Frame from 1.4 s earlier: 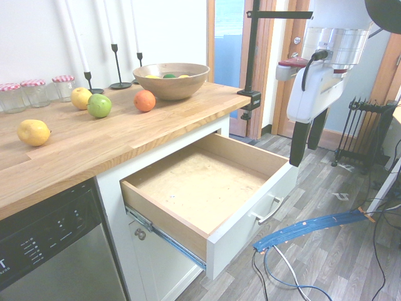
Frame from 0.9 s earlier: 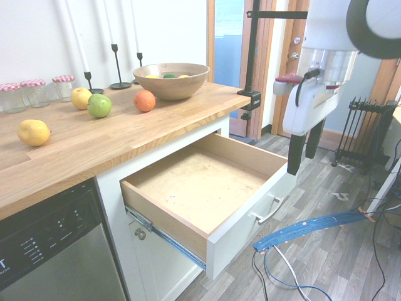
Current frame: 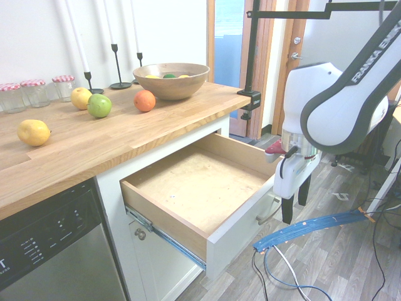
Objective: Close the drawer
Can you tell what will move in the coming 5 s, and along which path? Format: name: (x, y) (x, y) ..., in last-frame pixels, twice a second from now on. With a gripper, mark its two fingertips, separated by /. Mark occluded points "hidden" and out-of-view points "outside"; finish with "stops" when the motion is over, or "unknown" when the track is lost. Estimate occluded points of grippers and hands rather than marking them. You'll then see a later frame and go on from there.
white wooden drawer with metal handle: (209, 196) (209, 196) (209, 196) (209, 195) (208, 195) (207, 194) (202, 192) (188, 184) (174, 177) (165, 172) (160, 170)
gripper: (301, 200)/(288, 216) (296, 216)/(285, 232) (284, 213)/(274, 230) (281, 216)/(272, 232) (278, 219)/(273, 228) (276, 220)/(275, 223) (266, 216)/(266, 216) (248, 197)/(248, 197) (223, 191)/(223, 191) (209, 186)/(209, 186) (199, 181)/(199, 181)

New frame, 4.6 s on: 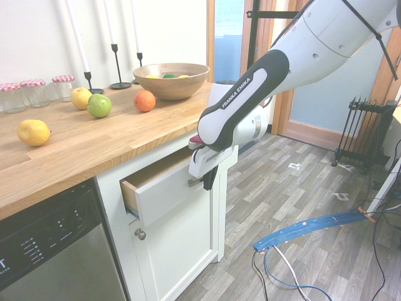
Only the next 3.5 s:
white wooden drawer with metal handle: (164, 172) (159, 169) stops
gripper: (208, 185)/(208, 185) (198, 181)/(198, 181) (194, 182)/(194, 182) (203, 186)/(203, 186) (240, 189)/(240, 189) (273, 186)/(273, 186) (288, 182)/(288, 182) (289, 181)/(289, 181)

